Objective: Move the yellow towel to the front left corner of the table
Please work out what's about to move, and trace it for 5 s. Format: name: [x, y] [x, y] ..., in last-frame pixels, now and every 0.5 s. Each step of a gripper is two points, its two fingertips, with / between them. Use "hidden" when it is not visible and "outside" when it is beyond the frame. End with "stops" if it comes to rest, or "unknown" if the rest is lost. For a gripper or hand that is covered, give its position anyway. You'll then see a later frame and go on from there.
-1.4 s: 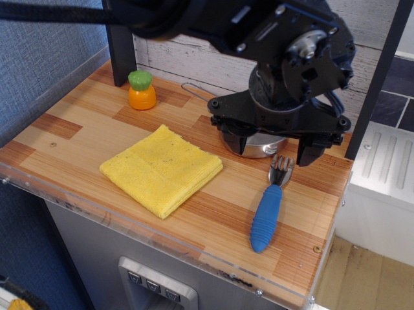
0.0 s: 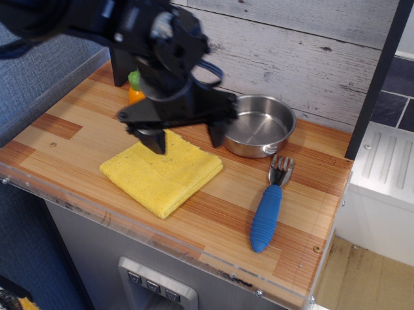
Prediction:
yellow folded towel: [162, 170] [162, 170] [164, 169] [166, 174] [160, 177] [142, 171] [112, 159] [71, 154] [59, 149] [62, 149] [63, 150]
black robot gripper: [160, 154]/[217, 147] [151, 167]/[202, 158] [152, 176]/[198, 167] [159, 183]/[204, 172] [154, 187]/[197, 172] [135, 181]/[177, 163] [105, 169]/[146, 150] [63, 162]/[104, 142] [52, 157]/[92, 136] [53, 148]/[95, 127] [48, 130]/[93, 108]

